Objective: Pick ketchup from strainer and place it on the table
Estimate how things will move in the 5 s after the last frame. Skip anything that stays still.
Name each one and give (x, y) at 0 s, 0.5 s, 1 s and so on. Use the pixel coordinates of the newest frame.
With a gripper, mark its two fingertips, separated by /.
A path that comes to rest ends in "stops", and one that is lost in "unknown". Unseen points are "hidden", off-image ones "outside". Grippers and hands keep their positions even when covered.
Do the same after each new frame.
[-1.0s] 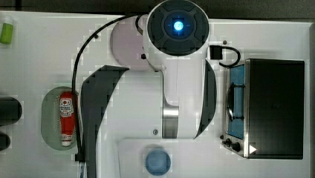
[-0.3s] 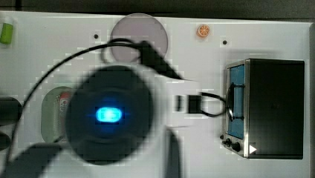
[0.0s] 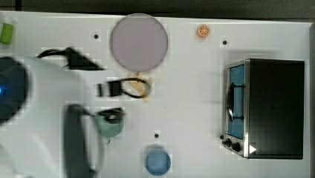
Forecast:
red ketchup bottle: hidden (68, 117) (68, 117) (68, 117) (68, 117) (68, 117) (70, 115) (61, 108) (56, 104) hidden hidden
gripper: (114, 110)/(85, 92) (70, 123)/(41, 114) (53, 125)/(25, 121) (68, 123)/(43, 123) (73, 120)/(50, 119) (81, 118)/(62, 116) (77, 114)/(63, 113) (70, 117)/(54, 113) (51, 102)/(32, 96) (109, 71)/(90, 66) (188, 69)/(172, 62)

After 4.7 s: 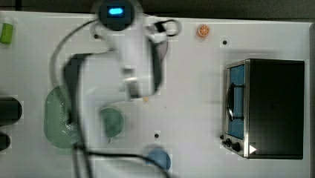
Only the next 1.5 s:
gripper: (148, 65)/(131, 60) (201, 77)/(186, 70) (184, 92)/(170, 87) (170, 98)/(155, 94)

